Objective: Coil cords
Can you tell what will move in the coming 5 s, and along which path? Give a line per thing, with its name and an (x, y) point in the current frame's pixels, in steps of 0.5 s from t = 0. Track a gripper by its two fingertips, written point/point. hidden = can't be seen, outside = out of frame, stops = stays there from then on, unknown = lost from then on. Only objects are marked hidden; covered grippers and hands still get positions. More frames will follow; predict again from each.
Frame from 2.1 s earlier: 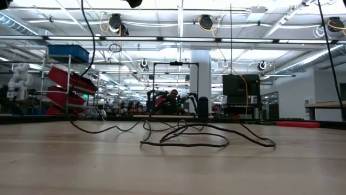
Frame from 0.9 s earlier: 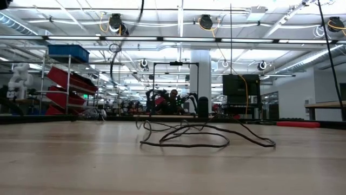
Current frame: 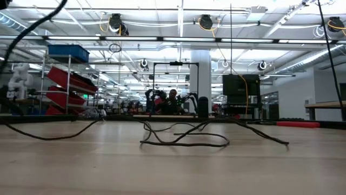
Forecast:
black cord: (157, 135) (156, 134) (176, 140) (175, 140) (167, 137) (171, 138) (175, 140) (176, 140) (176, 140) (177, 140) (171, 138)

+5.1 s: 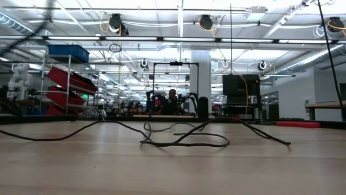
black cord: (170, 138) (178, 139) stops

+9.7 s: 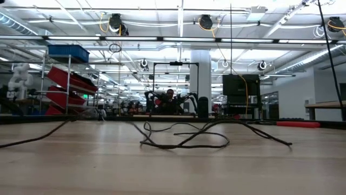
black cord: (180, 141) (145, 128) (145, 128) (145, 128) (145, 128) (145, 128) (145, 128) (140, 129) (147, 131) (163, 135) (178, 139)

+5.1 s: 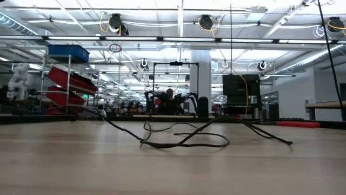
black cord: (181, 140) (180, 140) (180, 141) (180, 141) (180, 141) (176, 140) (170, 139) (171, 139) (176, 140) (180, 141) (180, 141)
robot's right gripper: outside outside outside outside outside outside outside outside outside/(19, 21) outside outside

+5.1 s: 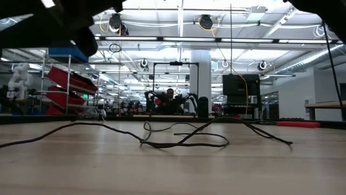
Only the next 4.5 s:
black cord: (180, 141) (180, 141) (180, 141) (180, 141) (188, 136) (189, 127) (208, 123) (227, 119) (216, 118) (212, 117)
robot's right gripper: outside outside/(25, 36) outside outside outside outside outside outside outside outside

